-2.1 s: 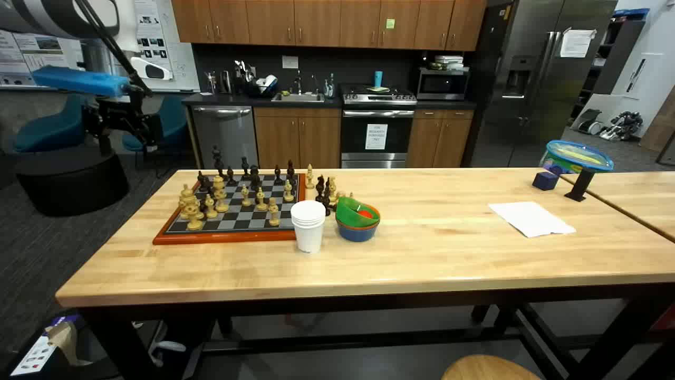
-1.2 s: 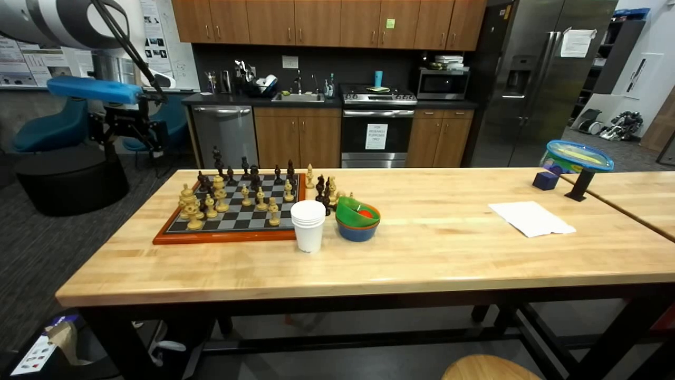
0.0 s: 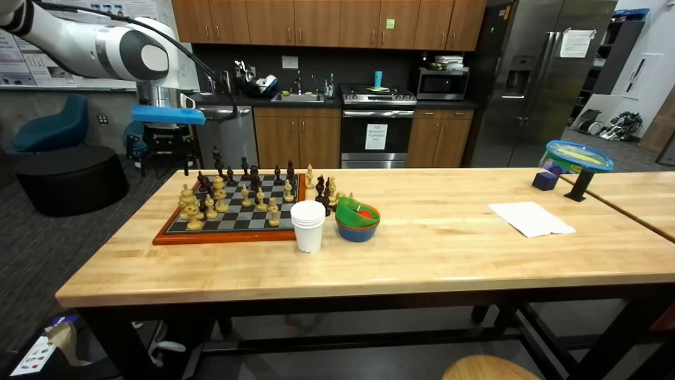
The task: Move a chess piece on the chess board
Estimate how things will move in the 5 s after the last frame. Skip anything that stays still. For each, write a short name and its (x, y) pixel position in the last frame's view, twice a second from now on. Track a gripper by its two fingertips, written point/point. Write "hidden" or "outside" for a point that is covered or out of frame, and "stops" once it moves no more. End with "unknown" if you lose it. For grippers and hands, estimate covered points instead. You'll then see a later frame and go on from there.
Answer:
gripper: (186, 176)/(148, 177) (187, 181)/(149, 183) (189, 187)/(153, 189) (190, 189)/(154, 192) (190, 189)/(154, 191) (190, 186)/(154, 189) (190, 186)/(154, 189) (190, 186)/(155, 189) (204, 180)/(169, 183) (220, 171)/(186, 174) (227, 174)/(193, 178)

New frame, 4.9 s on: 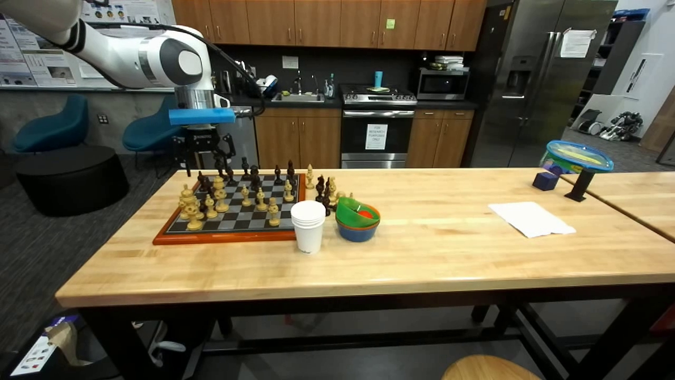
tall cream chess piece: (219, 194) (219, 194) (219, 194) (215, 195) (215, 191) (216, 181) (219, 174) (225, 172) stops
gripper: (226, 173)/(193, 176) (228, 179)/(195, 182) (227, 184)/(200, 186) (219, 188)/(208, 189) (220, 183)/(209, 184) (219, 173)/(208, 174) (222, 166)/(212, 168) (228, 164)/(218, 165) stops

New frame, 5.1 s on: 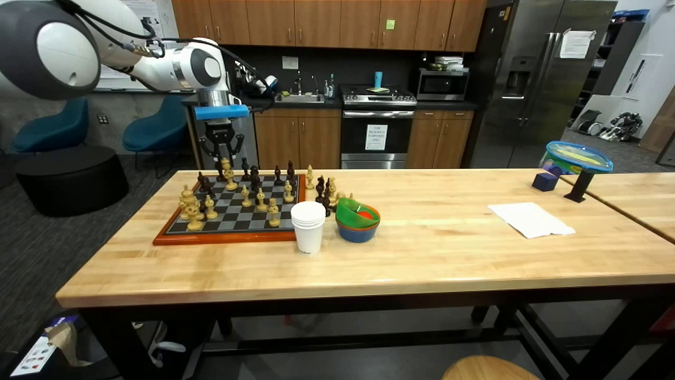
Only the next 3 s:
gripper: (232, 167)/(222, 168) (232, 167)/(222, 169) (235, 166)/(220, 168) (241, 161)/(213, 165) (238, 150)/(208, 153) (221, 131)/(187, 132) (211, 122)/(175, 123)

